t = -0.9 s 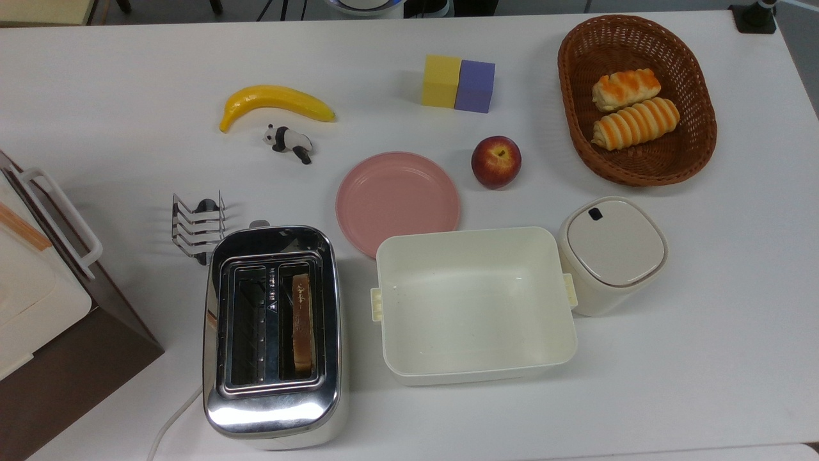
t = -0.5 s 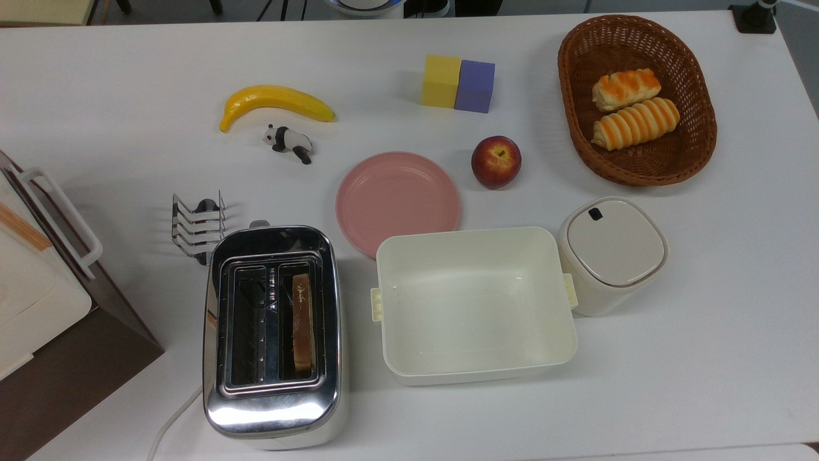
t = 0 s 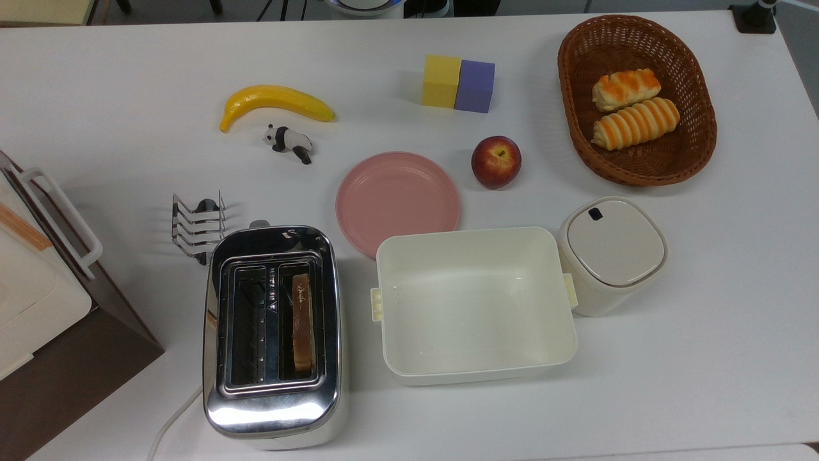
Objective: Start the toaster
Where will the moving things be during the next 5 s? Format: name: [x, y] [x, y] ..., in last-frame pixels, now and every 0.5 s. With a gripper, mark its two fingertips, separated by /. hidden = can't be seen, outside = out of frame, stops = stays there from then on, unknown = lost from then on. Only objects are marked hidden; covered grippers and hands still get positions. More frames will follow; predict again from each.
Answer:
gripper: outside [270, 46]/[294, 46] [283, 71]/[283, 71] [291, 156]/[291, 156] [275, 192]/[275, 192] [264, 214]/[265, 214] [258, 219]/[259, 219] [258, 224]/[258, 224] [255, 235]/[256, 235] [257, 238]/[258, 238] [260, 244]/[261, 244]

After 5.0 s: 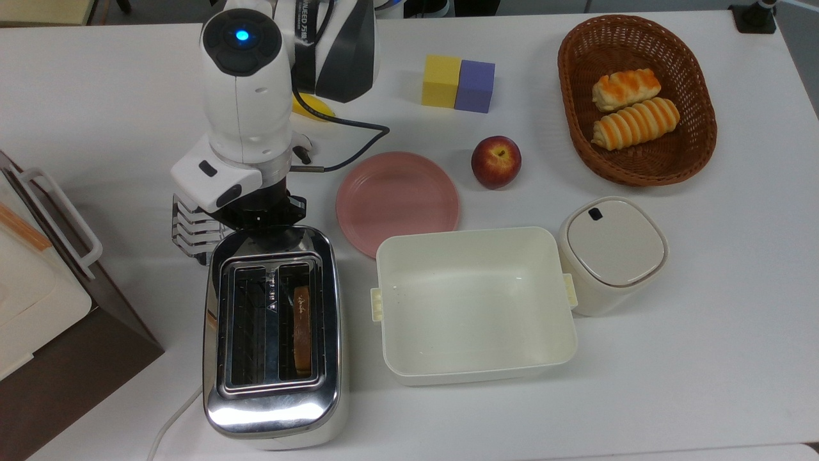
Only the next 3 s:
gripper: [260, 244]/[261, 244] [261, 245]/[262, 245] [260, 245]/[260, 245] [250, 203]/[251, 203] [255, 111]/[256, 111] [296, 27]/[296, 27] outside

